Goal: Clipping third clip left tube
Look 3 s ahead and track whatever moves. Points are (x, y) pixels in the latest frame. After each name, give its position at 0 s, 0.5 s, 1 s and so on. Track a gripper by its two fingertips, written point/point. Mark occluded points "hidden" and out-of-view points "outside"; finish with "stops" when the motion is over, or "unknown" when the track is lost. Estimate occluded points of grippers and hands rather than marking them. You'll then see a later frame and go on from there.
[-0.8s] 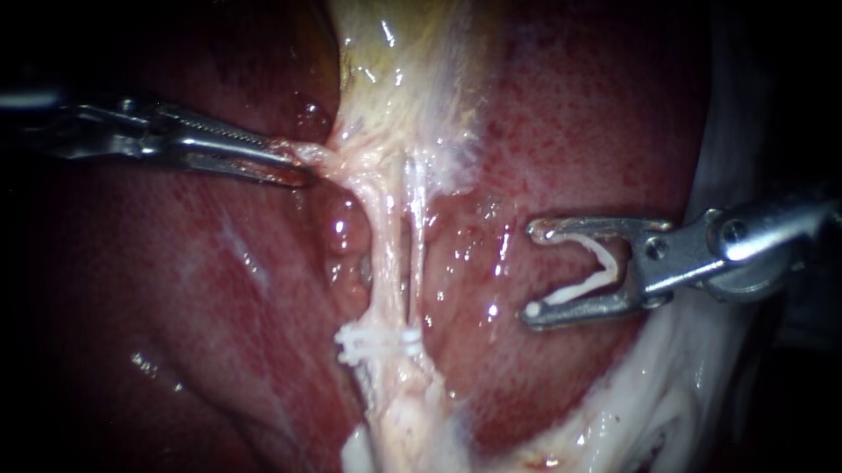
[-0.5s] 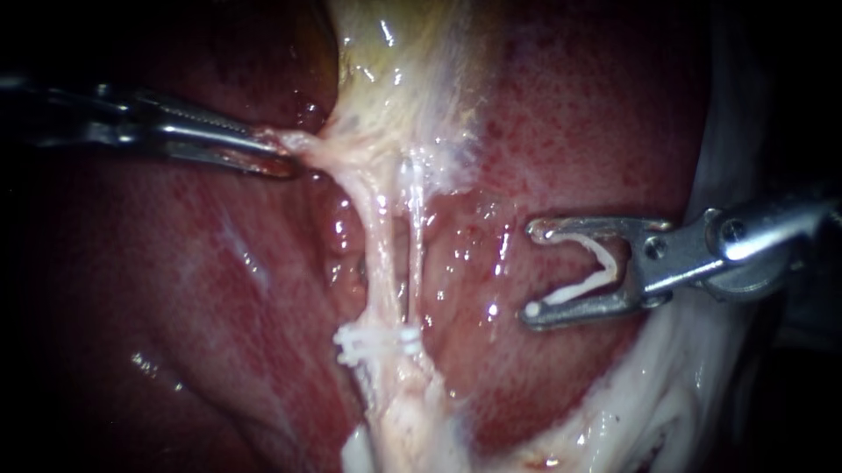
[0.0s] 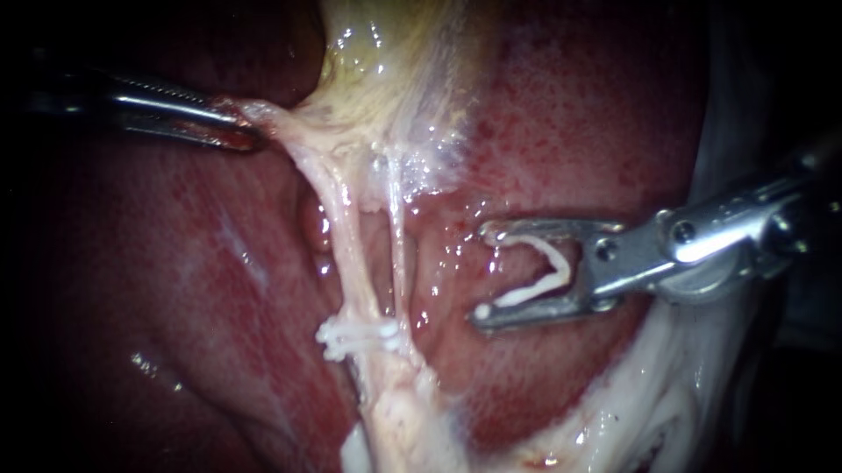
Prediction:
white surgical clip: (529, 273) (432, 282) (405, 289) (379, 295) (353, 286) (338, 278) (333, 268)
right gripper: (482, 231)/(474, 319) (395, 251)/(375, 323) (371, 259)/(351, 329) (346, 267)/(327, 334) (312, 261)/(298, 323) (288, 262)/(282, 306) (281, 260)/(279, 284)

